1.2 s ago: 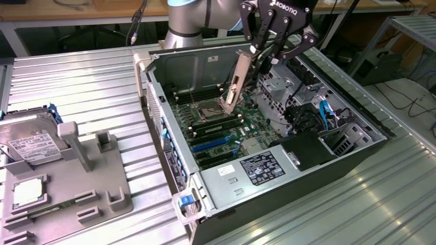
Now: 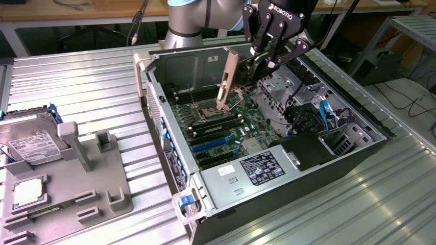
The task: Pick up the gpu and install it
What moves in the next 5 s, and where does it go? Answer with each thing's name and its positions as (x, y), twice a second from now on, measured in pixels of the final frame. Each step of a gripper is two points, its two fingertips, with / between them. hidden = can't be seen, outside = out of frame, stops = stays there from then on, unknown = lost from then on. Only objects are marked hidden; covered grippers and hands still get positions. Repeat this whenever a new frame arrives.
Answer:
graphics card with metal bracket: (244, 76) (242, 77) (239, 79) (237, 81) (234, 83) (232, 86) (229, 87) (221, 91) (216, 95) (215, 97) (214, 100)
gripper: (255, 68)/(262, 74) (254, 70)/(261, 77) (254, 73)/(260, 79) (252, 76)/(258, 83) (249, 79)/(254, 86) (247, 82)/(252, 89) (246, 84)/(251, 91) (237, 87)/(242, 94) (233, 90)/(237, 96) (232, 91)/(236, 97) (229, 94)/(233, 101)

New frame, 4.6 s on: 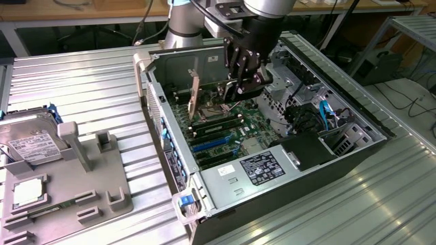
graphics card with metal bracket: (215, 97) (213, 101) (212, 104) (211, 108) (208, 113) (208, 116) (208, 119) (207, 122) (207, 124) stops
gripper: (232, 91)/(236, 98) (228, 95)/(232, 101) (228, 98)/(231, 105) (227, 102)/(230, 108) (223, 107)/(227, 113) (222, 110)/(226, 116) (222, 112)/(226, 119) (222, 115)/(226, 122) (221, 117)/(225, 124) stops

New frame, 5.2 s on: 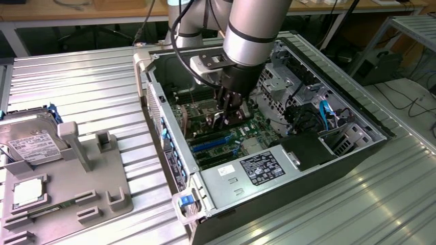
graphics card with metal bracket: (207, 127) (207, 129) (207, 132) (206, 134) (206, 135) (205, 137) (204, 137) (203, 138) stops
gripper: (221, 120)/(224, 126) (221, 122)/(224, 128) (220, 124)/(224, 130) (219, 126)/(223, 133) (219, 128)/(222, 135) (218, 129)/(221, 135) (218, 130)/(221, 137) (215, 131)/(219, 138) stops

